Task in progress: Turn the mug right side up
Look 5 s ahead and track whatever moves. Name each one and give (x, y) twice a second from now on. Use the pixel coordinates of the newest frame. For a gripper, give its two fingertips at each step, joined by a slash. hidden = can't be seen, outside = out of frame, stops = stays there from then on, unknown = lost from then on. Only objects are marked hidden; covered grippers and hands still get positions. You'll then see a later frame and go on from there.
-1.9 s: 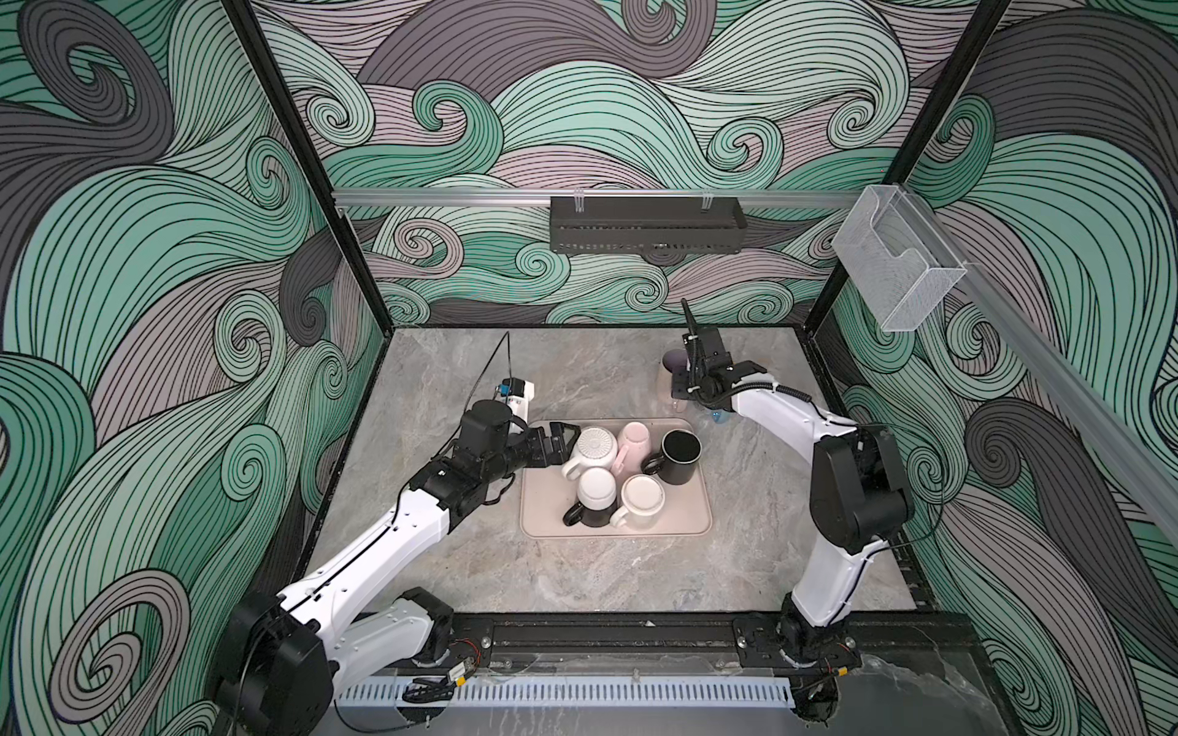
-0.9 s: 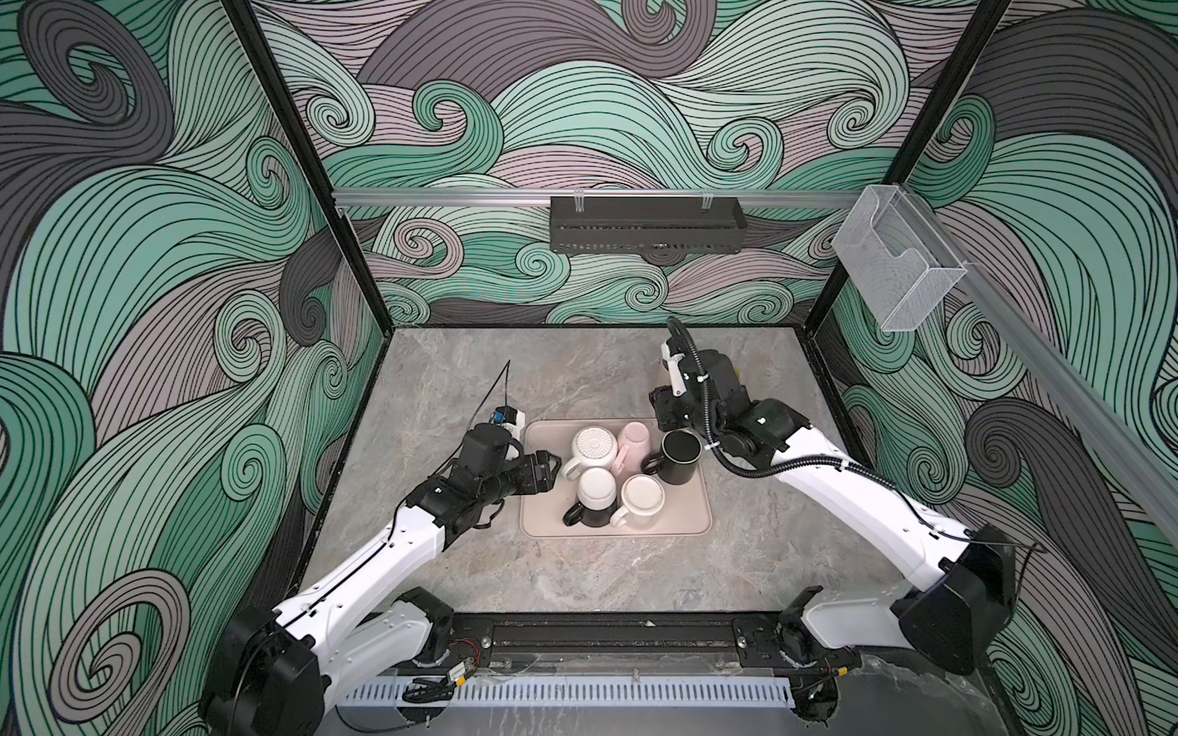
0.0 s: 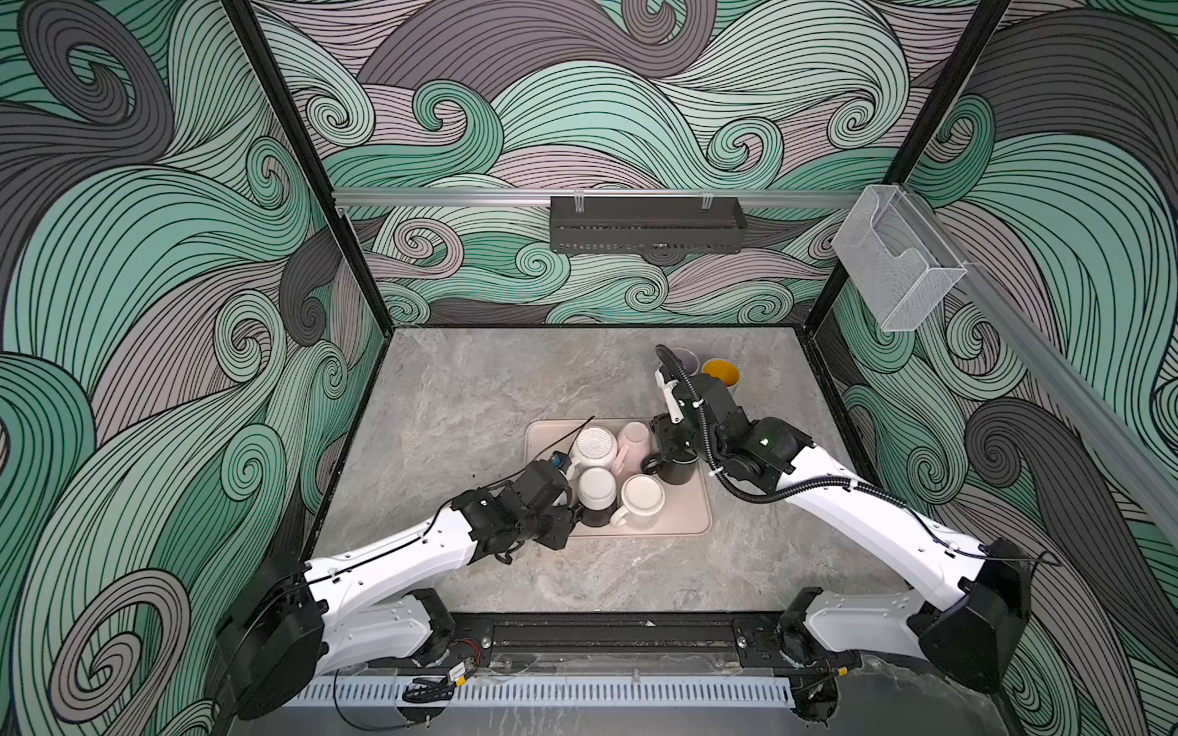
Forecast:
black and white mug: (595, 499) (595, 499) (595, 499) (593, 497) (591, 496) (589, 492) (586, 443) (580, 385) (587, 353) (598, 342) (608, 343)
robot's left gripper: (551, 514)/(574, 525) (565, 509)/(585, 519) (571, 509)/(586, 517) (577, 507)/(587, 513) (579, 509)/(584, 512) (572, 512)/(577, 516) (570, 467)/(576, 470) (576, 413)/(581, 415) (586, 383)/(590, 384) (597, 372)/(600, 373) (608, 373)/(609, 373)
robot's right gripper: (651, 425)/(667, 420) (646, 428)/(663, 423) (644, 429)/(660, 423) (644, 428)/(661, 423) (644, 430)/(660, 424) (656, 420)/(673, 414) (672, 417)/(691, 413) (667, 413)/(682, 411) (650, 402)/(656, 400) (643, 393)/(641, 392) (638, 384)/(633, 381)

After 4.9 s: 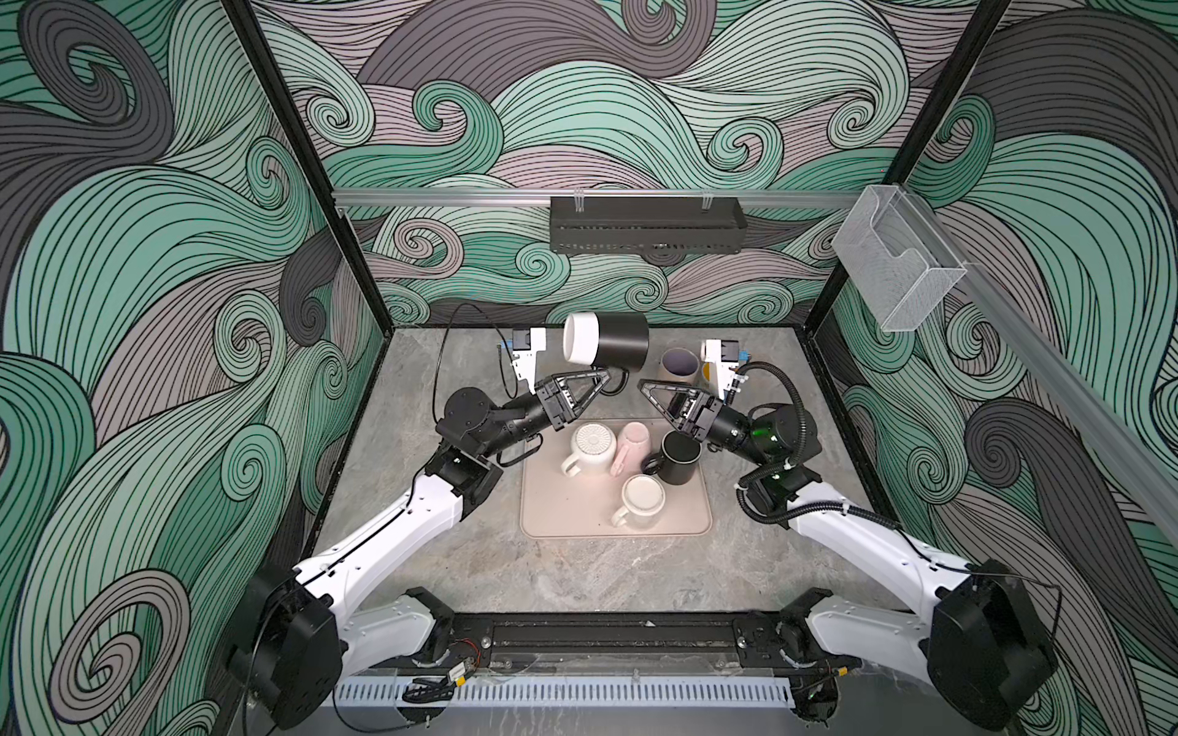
black and white mug: (607, 344) (608, 341) (609, 338) (606, 333) (599, 328) (601, 332) (621, 338) (644, 359) (640, 364) stops
robot's left gripper: (606, 373)/(607, 374) (610, 372)/(611, 372) (612, 371)/(613, 371) (612, 367)/(612, 367) (609, 361)/(610, 362) (573, 380)/(601, 383) (523, 418)/(566, 424) (527, 424)/(569, 431) stops
robot's right gripper: (642, 387)/(638, 384) (625, 379)/(622, 377) (620, 368)/(616, 368) (617, 360)/(613, 360) (610, 355)/(609, 355) (610, 355)/(610, 356) (633, 351)/(636, 352) (647, 379)/(653, 379) (643, 377)/(648, 376) (640, 386)/(645, 385) (644, 391)/(649, 391)

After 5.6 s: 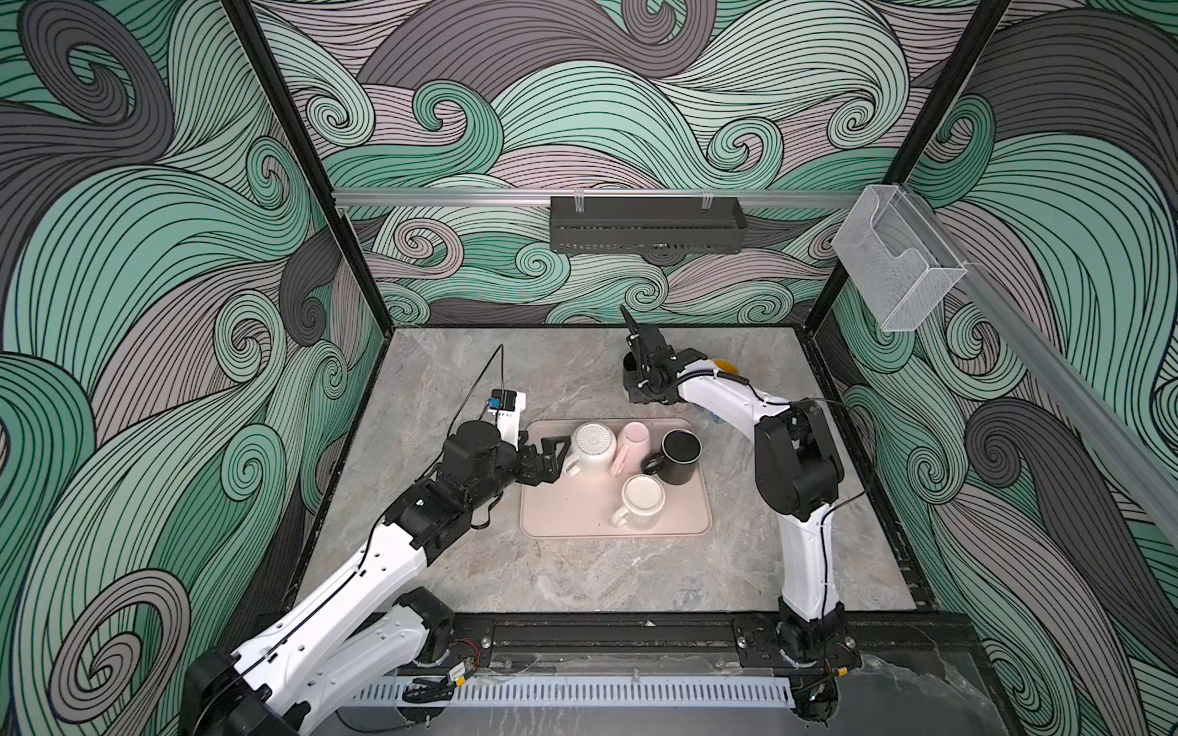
robot's left gripper: (530, 435)/(570, 441) (530, 435)/(570, 441) (530, 437)/(570, 443) (530, 439)/(570, 445) (533, 445)/(573, 450) (536, 453)/(574, 458) (548, 453)/(579, 459) (558, 451)/(581, 459) (564, 459)/(581, 466) stops
robot's right gripper: (643, 389)/(648, 389) (643, 391)/(647, 390) (639, 391)/(656, 390) (639, 377)/(659, 377) (633, 372)/(655, 370) (640, 389)/(663, 383) (630, 444)/(650, 435) (622, 454)/(642, 445) stops

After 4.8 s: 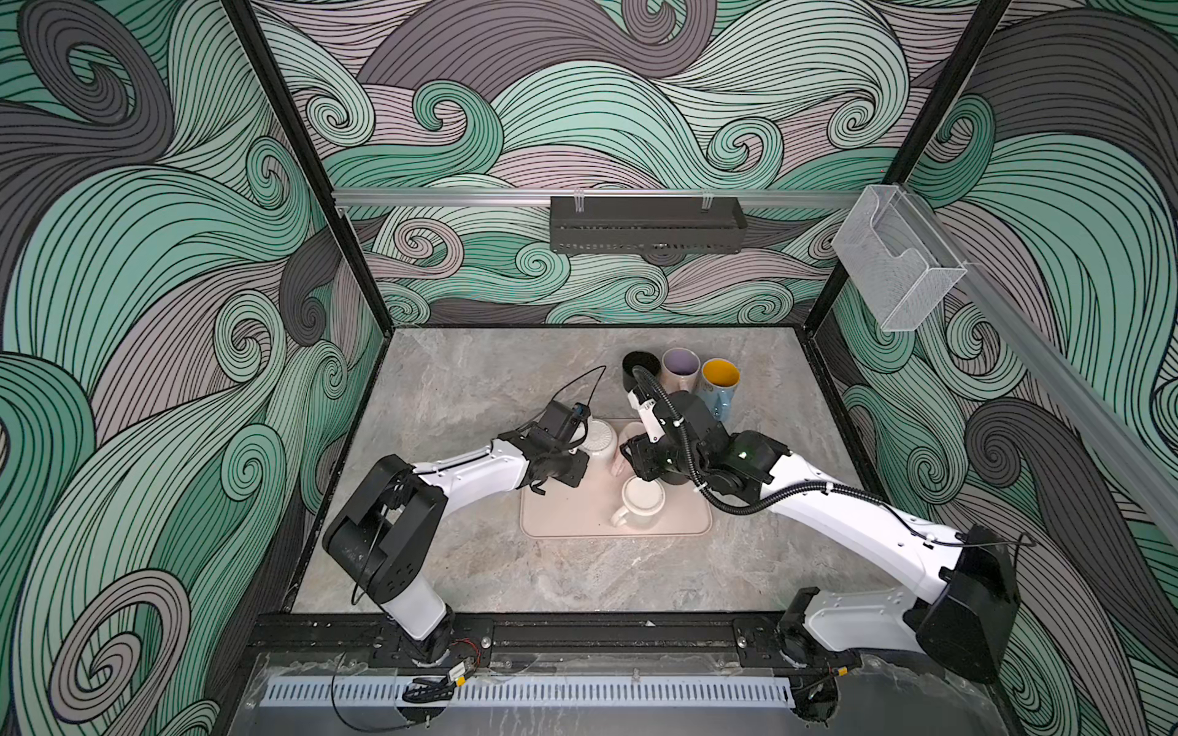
white mug: (593, 443) (587, 440) (581, 437) (572, 421) (583, 392) (593, 367) (596, 357) (606, 360) stops
robot's left gripper: (571, 462)/(583, 468) (575, 461)/(581, 464) (566, 460)/(572, 464) (552, 444)/(559, 447) (564, 408)/(571, 410) (582, 397)/(587, 400) (588, 387)/(591, 389) (600, 391)/(601, 392) stops
robot's right gripper: (622, 450)/(641, 441) (621, 450)/(640, 441) (620, 449)/(639, 441) (622, 449)/(642, 441) (622, 447)/(642, 440) (634, 438)/(651, 436) (631, 429)/(640, 423) (627, 422)/(631, 416) (622, 408)/(624, 404) (615, 396)/(615, 394) (610, 390)/(609, 389)

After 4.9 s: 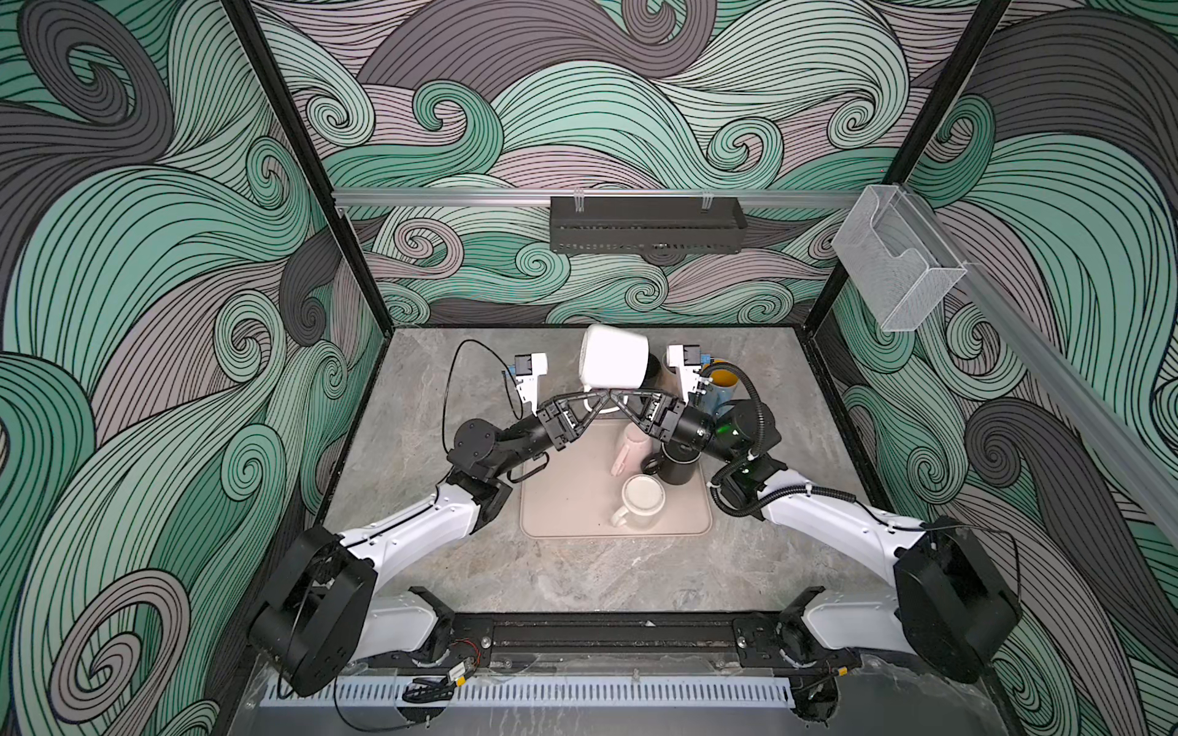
white mug: (613, 361) (609, 355) (606, 355) (608, 354) (620, 350) (599, 364) (591, 373) (595, 378) stops
robot's left gripper: (608, 395)/(609, 397) (606, 391)/(607, 392) (595, 400)/(606, 404) (547, 412)/(577, 412) (547, 425)/(581, 428) (539, 431)/(573, 433) stops
robot's right gripper: (611, 392)/(611, 390) (606, 386)/(606, 386) (606, 385)/(606, 385) (610, 381)/(612, 381) (620, 368)/(625, 369) (595, 393)/(602, 393) (588, 387)/(594, 387) (597, 390)/(603, 389) (602, 393)/(607, 392) stops

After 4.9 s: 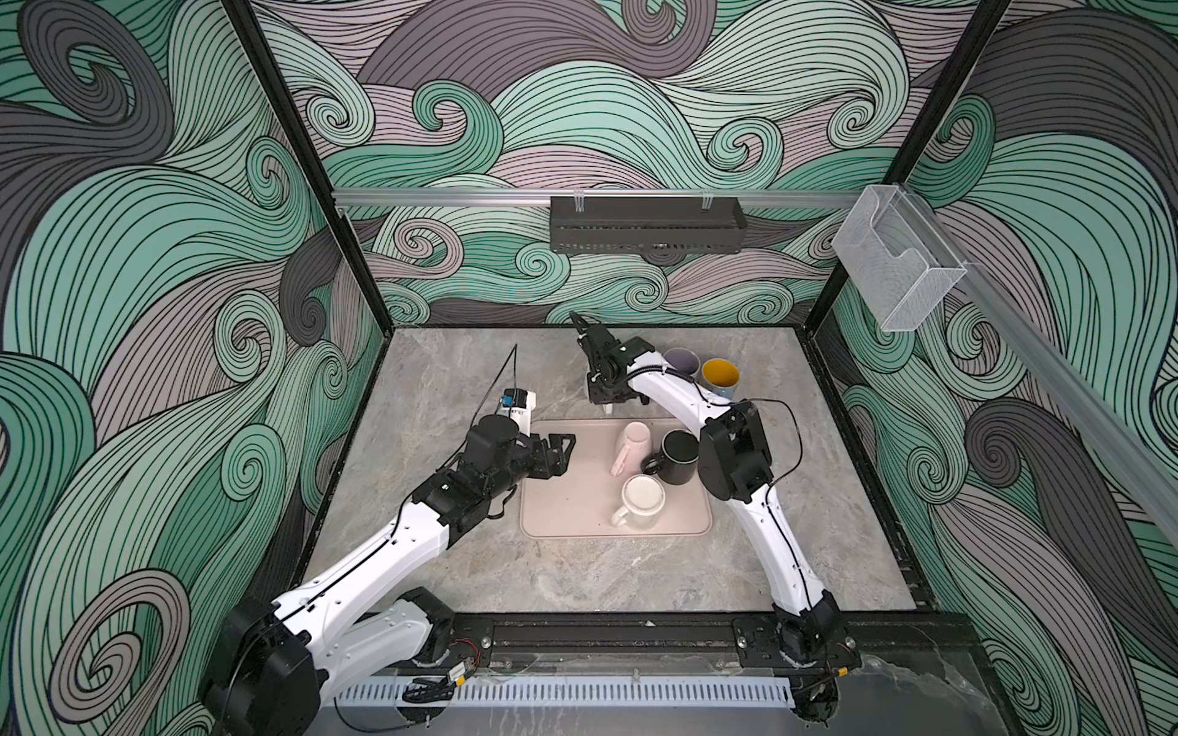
robot's left gripper: (541, 438)/(575, 440) (542, 441)/(576, 442) (544, 446)/(577, 448) (547, 454)/(579, 457) (561, 459)/(592, 467) (598, 485)/(616, 498) (611, 504)/(627, 519) (615, 510)/(629, 524) stops
robot's right gripper: (607, 395)/(613, 394) (607, 399)/(620, 398) (601, 395)/(615, 394) (610, 387)/(624, 386) (632, 391)/(647, 388) (644, 416)/(658, 413) (668, 413)/(683, 411) (674, 414)/(689, 413) stops

